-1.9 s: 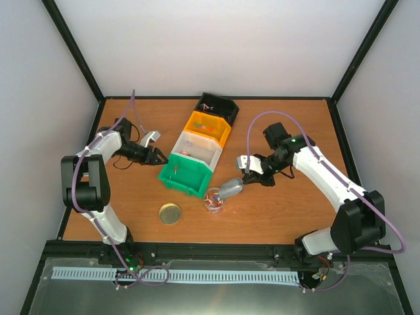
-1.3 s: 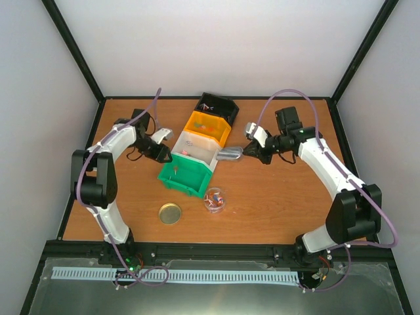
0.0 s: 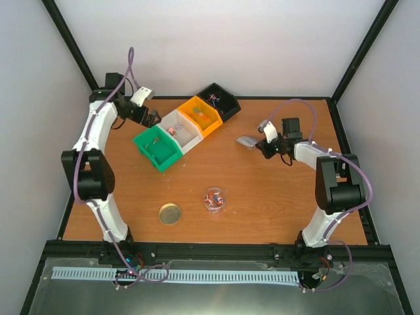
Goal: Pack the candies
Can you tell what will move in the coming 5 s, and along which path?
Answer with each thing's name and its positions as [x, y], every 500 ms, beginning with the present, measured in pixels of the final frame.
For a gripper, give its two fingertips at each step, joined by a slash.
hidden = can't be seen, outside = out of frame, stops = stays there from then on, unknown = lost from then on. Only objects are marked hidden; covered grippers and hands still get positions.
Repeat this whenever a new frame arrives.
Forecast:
metal scoop: [250, 142] [253, 145] stops
gold jar lid: [170, 214] [170, 214] [170, 214] [170, 214] [173, 206] [182, 180] [195, 159] [206, 152] [207, 152] [208, 151] [217, 133]
robot's left gripper: [144, 112]/[161, 121] [141, 109]/[159, 116] [161, 168]/[167, 183] [169, 195]/[169, 209] [172, 191]/[173, 197] [177, 179]/[177, 179] [197, 150]/[197, 150] [204, 148]/[204, 148] [205, 148]/[206, 148] [204, 146]/[206, 147] [176, 112]/[191, 125]
robot's right gripper: [257, 146]/[258, 145] [253, 154]/[261, 148] [254, 139]/[269, 122] [266, 124]/[285, 110] [263, 133]/[281, 119] [254, 139]/[264, 121] [231, 150]/[229, 131] [221, 154]/[216, 142] [217, 150]/[215, 145] [218, 150]/[217, 148] [224, 134]/[225, 132]

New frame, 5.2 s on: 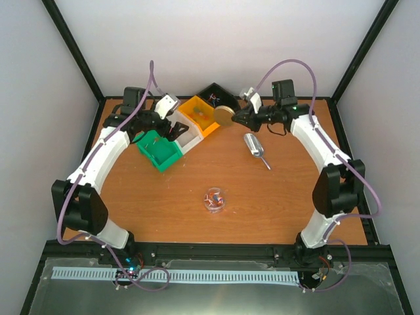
gold jar lid: [224, 116] [222, 118] [221, 120] [221, 122] [221, 124] [219, 130] [207, 150] [203, 168] [207, 182] [210, 190] [213, 192]
robot's left gripper: [174, 112]/[189, 128] [206, 116]/[212, 142] [212, 112]/[220, 136] [218, 111]/[226, 136] [219, 113]/[226, 135] [219, 120]/[224, 142] [209, 132]/[215, 150] [195, 166]/[200, 183] [206, 177]/[209, 194] [210, 182]/[213, 200] [213, 186]/[216, 204]
robot's right gripper: [233, 119]/[234, 117] [232, 119]/[232, 119] [230, 121]/[230, 121] [230, 123]/[230, 123] [230, 124]/[230, 124] [231, 126]/[233, 126] [240, 123]/[245, 120] [243, 143]/[249, 140] [241, 162]/[247, 160] [234, 173]/[240, 168] [230, 182]/[236, 177]

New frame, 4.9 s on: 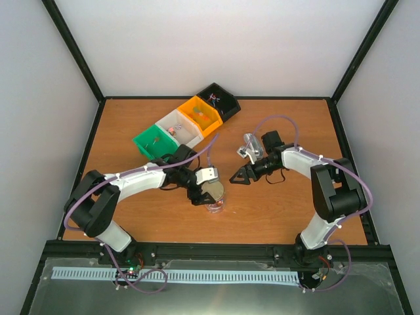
gold jar lid: [213, 191] [215, 195] [215, 195] [215, 196] [215, 197] [215, 200] [215, 199] [210, 190] stops
glass jar of candies: [215, 200] [215, 200] [215, 201] [215, 201] [215, 202] [215, 203] [215, 202] [210, 193] stops
robot's left gripper: [213, 185]/[215, 203] [214, 189]/[218, 207] [214, 188]/[218, 207] [211, 188]/[215, 208] [214, 186]/[216, 197] [214, 198]/[214, 209] [213, 190]/[214, 200] [208, 180]/[211, 191] [201, 161]/[209, 181] [194, 133]/[209, 150] [195, 144]/[206, 163]
robot's right gripper: [230, 181]/[237, 176] [227, 186]/[233, 180] [224, 191]/[230, 184] [223, 194]/[229, 187] [222, 196]/[228, 189] [222, 199]/[227, 191] [219, 196]/[224, 190] [211, 182]/[216, 175] [216, 156]/[225, 143] [217, 139]/[229, 123] [218, 189]/[226, 169]

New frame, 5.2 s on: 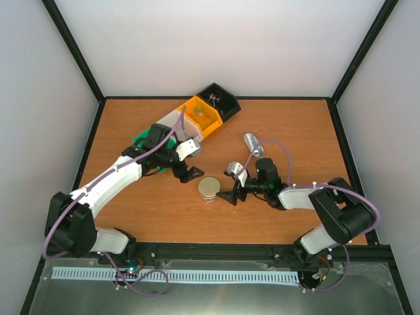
robot's left gripper: [195, 155]/[203, 173] [201, 177]/[203, 191] [201, 182]/[203, 195] [204, 190]/[204, 201] [211, 188]/[211, 198] [211, 189]/[211, 196] [206, 188]/[206, 194] [189, 184]/[189, 191] [197, 187]/[197, 199] [203, 188]/[203, 199] [208, 188]/[209, 198]
robot's right gripper: [217, 194]/[224, 173] [212, 203]/[217, 182] [208, 203]/[214, 183] [208, 201]/[213, 184] [208, 201]/[212, 185] [208, 201]/[212, 185] [207, 200]/[212, 184] [207, 202]/[211, 186] [205, 204]/[210, 183] [203, 202]/[207, 183] [206, 204]/[210, 184]

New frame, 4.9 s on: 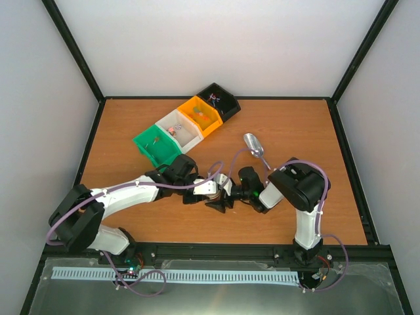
robot's left gripper: [208, 188]/[209, 198] [210, 189]/[210, 200] [216, 192]/[215, 199] [206, 191]/[206, 196] [202, 189]/[202, 199] [214, 189]/[214, 203] [212, 191]/[212, 198] [202, 187]/[202, 194] [204, 184]/[203, 196] [216, 186]/[215, 197] [219, 187]/[218, 194]

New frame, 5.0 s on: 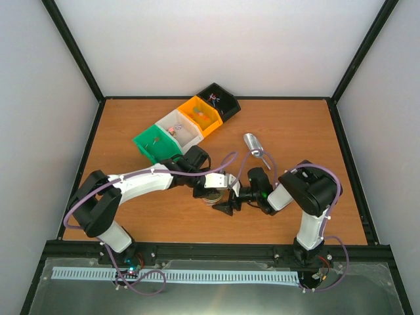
robot's left gripper: [219, 187]/[218, 194] [220, 187]/[219, 193] [220, 186]/[219, 194] [213, 188]/[212, 200] [218, 188]/[218, 196] [214, 190]/[214, 195] [201, 183]/[201, 199] [203, 176]/[208, 197] [208, 174]/[213, 194] [208, 175]/[213, 194] [207, 181]/[207, 201]
robot's right gripper: [213, 206]/[217, 186] [211, 207]/[216, 187] [210, 205]/[214, 186] [209, 203]/[214, 185] [209, 201]/[214, 184] [209, 200]/[214, 184] [208, 200]/[213, 184] [208, 200]/[213, 184] [208, 200]/[213, 185] [208, 200]/[213, 185] [207, 205]/[208, 188]

